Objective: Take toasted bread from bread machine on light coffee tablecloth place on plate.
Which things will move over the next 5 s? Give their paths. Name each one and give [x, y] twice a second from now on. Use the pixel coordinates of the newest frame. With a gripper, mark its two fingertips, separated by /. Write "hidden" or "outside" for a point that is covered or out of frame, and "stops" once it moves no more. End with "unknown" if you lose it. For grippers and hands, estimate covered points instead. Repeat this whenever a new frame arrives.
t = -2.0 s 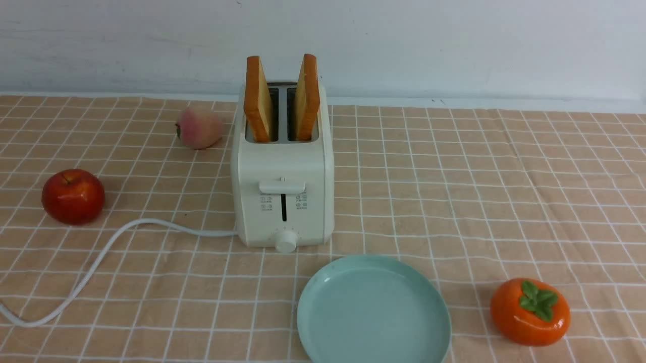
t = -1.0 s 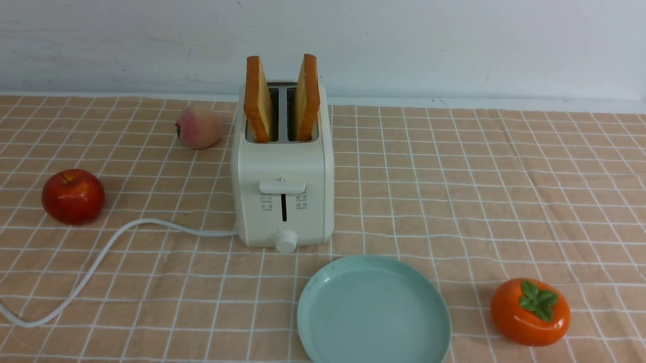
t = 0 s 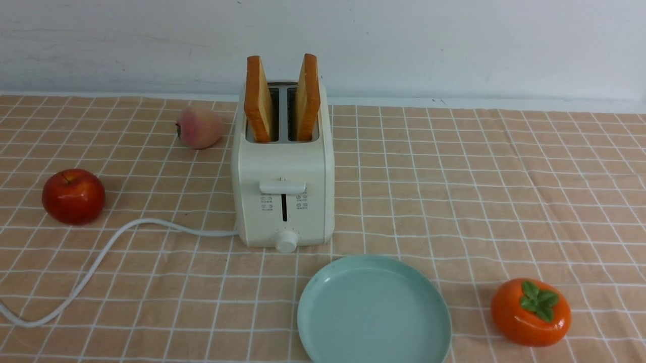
toasted bread slice: [307, 103] [307, 103] [307, 103] [307, 103] [307, 103] [308, 103] [303, 75] [525, 1] [416, 259] [403, 279] [390, 299]
robot's left gripper: outside outside outside outside/[6, 260] [41, 272]/[65, 261] [68, 267]/[94, 268] [69, 274]/[94, 275] [68, 269]/[94, 270] [69, 275]/[95, 276] [73, 283]/[98, 285] [72, 277]/[98, 278]
robot's right gripper: outside outside outside [366, 106]/[383, 111] [286, 72]/[323, 77] [293, 94]/[330, 100] [308, 51]/[315, 53] outside [431, 238]/[437, 240] [374, 268]/[383, 273] [401, 276]/[436, 278]

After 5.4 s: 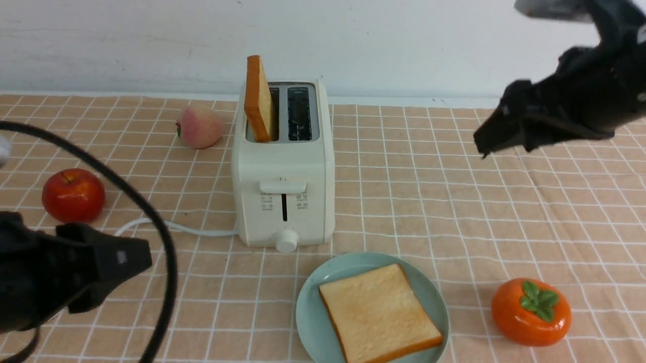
toasted bread slice: [259, 104] [259, 104] [259, 104] [238, 71] [187, 59] [305, 202] [365, 285] [361, 301] [357, 306] stops
robot's left gripper: [122, 260]/[147, 255] [174, 150]/[228, 140] [228, 102]/[273, 101] [241, 81]/[246, 81] outside [262, 230]/[267, 229] [329, 280]/[332, 279] [322, 288]/[346, 280] [203, 290]/[250, 277] [174, 299]/[213, 309] outside
robot's right gripper: [475, 146]/[515, 140] [491, 105]/[516, 95] [484, 108]/[507, 99] [476, 111]/[498, 103] [472, 108]/[494, 101] [460, 118]/[477, 110] [486, 166]/[511, 150] [470, 169]/[497, 149] [448, 146]/[476, 130] [478, 107]/[508, 99] [629, 217]/[629, 217]

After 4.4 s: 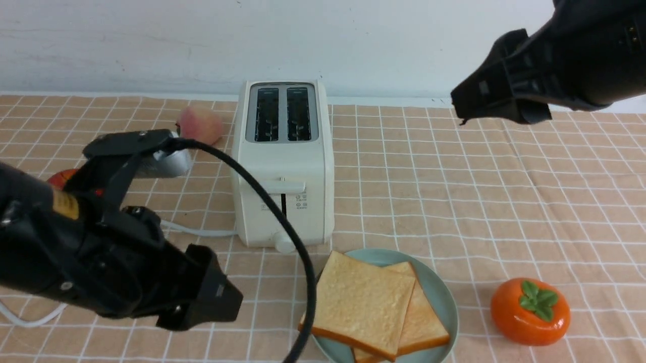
robot's left gripper: [192, 297]/[236, 304] [107, 354]/[109, 354] outside outside outside outside outside outside outside outside outside
robot's right gripper: [455, 106]/[487, 95] [601, 167]/[601, 167] outside outside outside outside outside outside outside outside outside

